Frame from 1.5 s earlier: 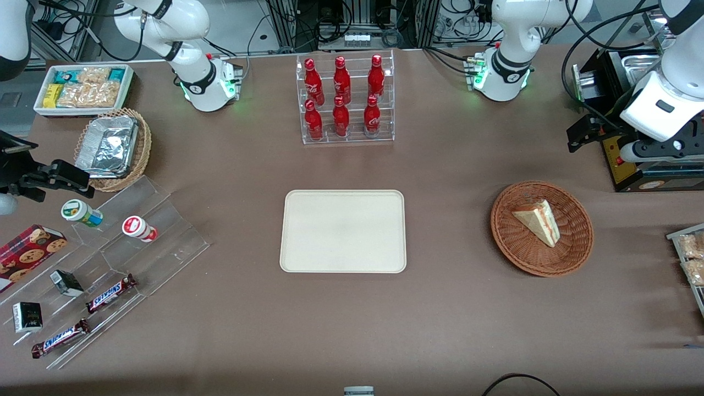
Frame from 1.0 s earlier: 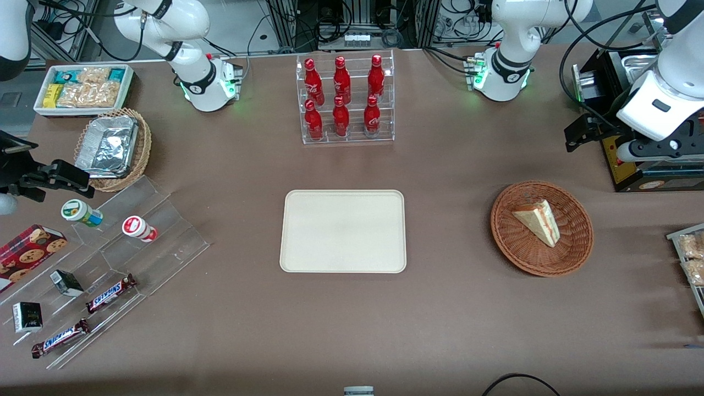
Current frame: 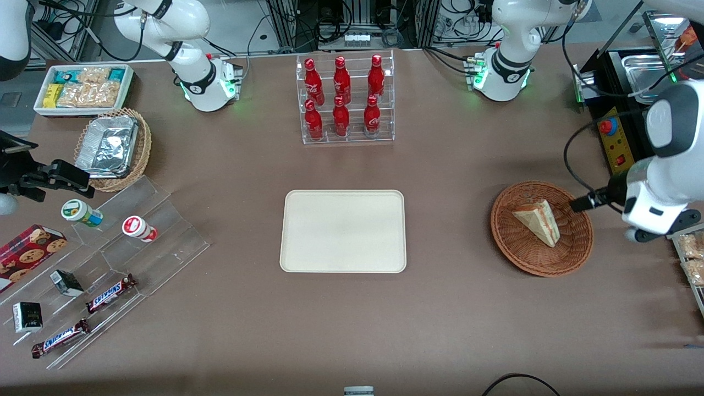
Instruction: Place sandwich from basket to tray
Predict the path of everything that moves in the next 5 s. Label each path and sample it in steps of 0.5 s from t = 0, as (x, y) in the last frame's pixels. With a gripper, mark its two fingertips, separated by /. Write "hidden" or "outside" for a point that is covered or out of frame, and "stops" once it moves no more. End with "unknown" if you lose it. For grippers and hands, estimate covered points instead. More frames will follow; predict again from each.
triangular sandwich: (539, 221) (539, 221) (539, 221) (539, 221) (536, 221) (521, 223) (471, 222) (431, 219) hidden (378, 238) (378, 238)
gripper: (573, 205)/(607, 190) (557, 228)/(579, 207) (545, 233)/(561, 210) (532, 228)/(547, 207) (536, 221)/(542, 213) (522, 224)/(530, 217) (469, 219)/(478, 216) (409, 213)/(420, 212) (386, 224)/(396, 224) (376, 229)/(386, 229) (374, 236)/(397, 235)

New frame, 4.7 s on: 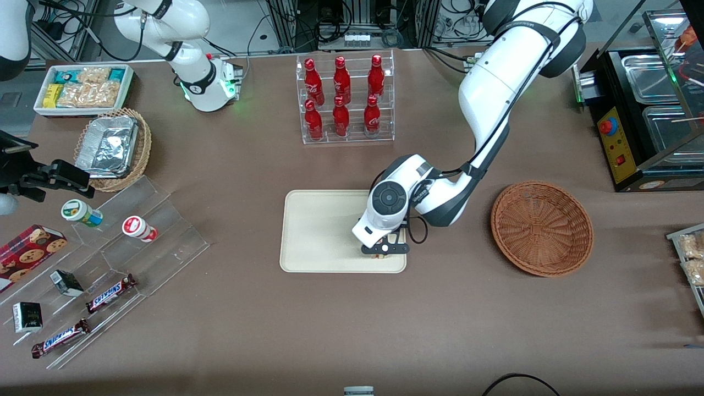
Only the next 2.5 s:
gripper: (376, 230)/(387, 229) (386, 240)/(416, 237) (467, 245)/(503, 233) (541, 221)/(582, 213) (568, 182)/(612, 178) (574, 155)/(620, 153)

